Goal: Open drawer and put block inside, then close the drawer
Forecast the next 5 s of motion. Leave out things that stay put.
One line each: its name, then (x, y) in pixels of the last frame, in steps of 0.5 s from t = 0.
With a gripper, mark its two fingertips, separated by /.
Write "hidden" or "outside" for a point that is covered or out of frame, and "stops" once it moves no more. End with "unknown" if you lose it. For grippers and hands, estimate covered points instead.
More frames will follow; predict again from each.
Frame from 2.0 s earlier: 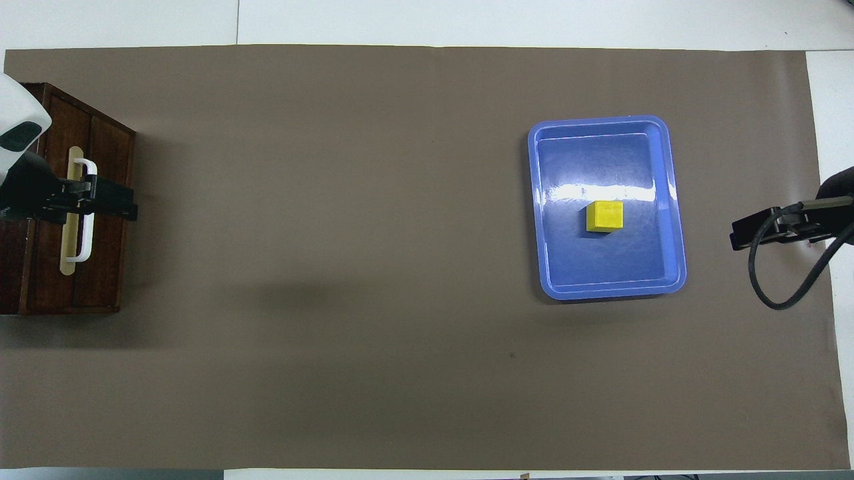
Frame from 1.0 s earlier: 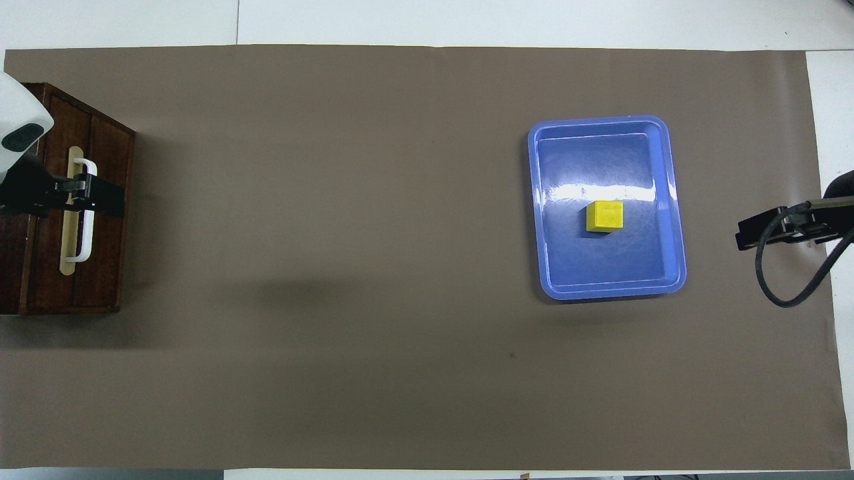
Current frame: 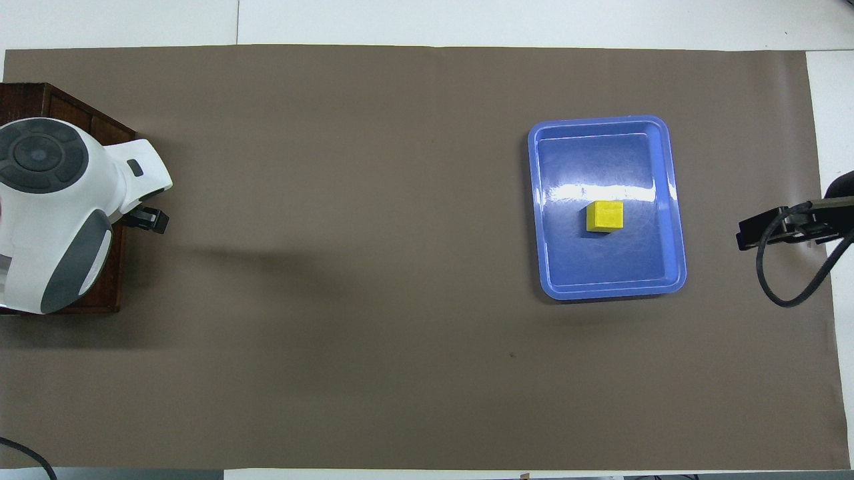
wooden drawer with white handle: (67, 204) (67, 204) (67, 204) (76, 204) (89, 204) (101, 204) stops
robot's left gripper: (145, 221)/(82, 204) (136, 215)/(74, 198) (133, 216)/(72, 201) (166, 209)/(107, 202) (214, 204)/(158, 201) (239, 207)/(184, 204) (222, 198)/(163, 198) (206, 183)/(140, 197) (220, 181)/(161, 225) (226, 157)/(207, 226) (238, 165)/(234, 232)
robot's right gripper: (816, 235)/(744, 241) (824, 231)/(751, 213) (721, 210)/(681, 159) (657, 194)/(640, 139) (637, 208)/(630, 159) (629, 223)/(624, 175) (622, 235)/(619, 187) (619, 241)/(616, 194) (617, 241)/(614, 194) (614, 239)/(612, 198) (611, 232)/(609, 205)

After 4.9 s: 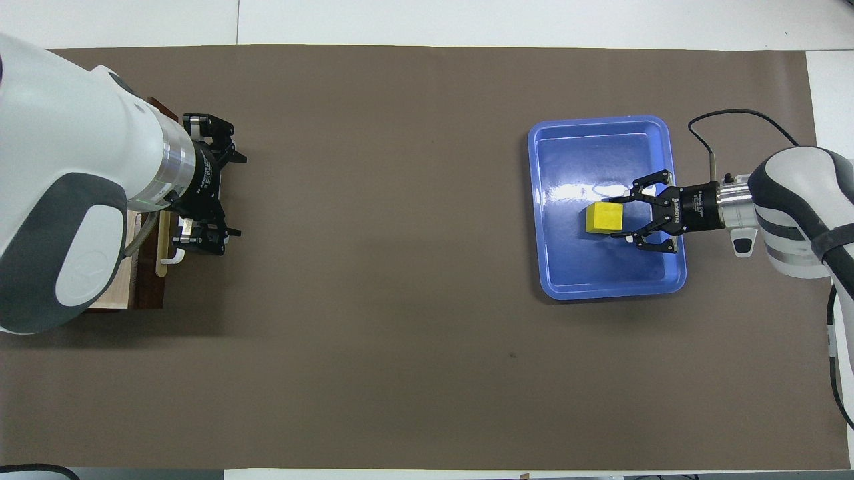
yellow block: (604, 217) (603, 217) (607, 177) (494, 172) (428, 182) (398, 184) (387, 184) stops
robot's left gripper: (238, 161)/(233, 229) (265, 176)/(266, 238) (267, 177)/(268, 238) (267, 178)/(271, 238) (308, 182)/(314, 239) (345, 169)/(356, 223) (366, 160)/(377, 214) (367, 159)/(378, 213) (373, 172)/(379, 205) stops
robot's right gripper: (612, 235)/(610, 202) (611, 231)/(609, 204) (615, 189)/(613, 159) (507, 183)/(502, 152) (434, 199)/(430, 167) (401, 197)/(398, 164) (390, 201)/(388, 168) stops

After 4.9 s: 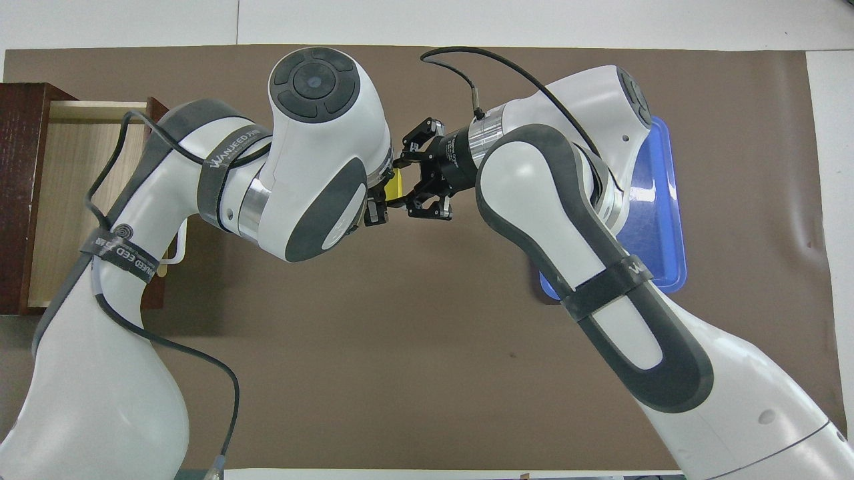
yellow block: (384, 184) (387, 185) (386, 185) (379, 181) (352, 176) (238, 162) (79, 172) (36, 179) (69, 209) (98, 233) (106, 239)
robot's left gripper: (373, 172)/(379, 205) (373, 173)/(379, 205) (373, 172)/(378, 204) (368, 170)/(374, 202) (338, 157)/(345, 190) (263, 151)/(264, 187) (76, 153)/(69, 193) (29, 163)/(25, 202) (69, 207)/(67, 242) (91, 217)/(90, 250) (97, 223)/(97, 257)
robot's right gripper: (391, 202)/(388, 169) (394, 206)/(391, 163) (395, 209)/(392, 159) (402, 205)/(400, 154) (417, 199)/(415, 147) (509, 200)/(488, 144) (650, 210)/(598, 169) (723, 222)/(651, 208) (745, 211)/(671, 211) (768, 207)/(694, 208) (790, 207)/(718, 204)

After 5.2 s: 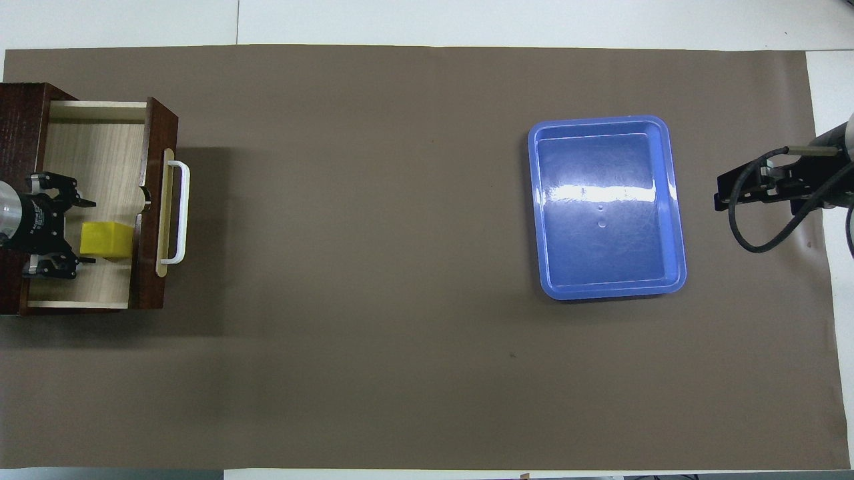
wooden drawer with white handle: (103, 204) (103, 204) (102, 205) (81, 204) (69, 204) stops
robot's left gripper: (87, 206)/(88, 257) (149, 172)/(145, 231) (168, 189)/(162, 243) (113, 186)/(113, 240) (66, 192)/(65, 246) (78, 185)/(63, 243) (104, 212)/(53, 264) (104, 230)/(32, 257) (113, 218)/(41, 233) (125, 224)/(52, 235) (110, 221)/(38, 226)
robot's right gripper: (793, 206)/(721, 202) (792, 203)/(719, 199) (793, 202)/(721, 198) (790, 205)/(719, 201) (802, 210)/(731, 204) (803, 209)/(731, 208) (803, 209)/(732, 210) (806, 209)/(735, 210) (806, 209)/(735, 210) (806, 209)/(735, 210) (806, 216)/(735, 217)

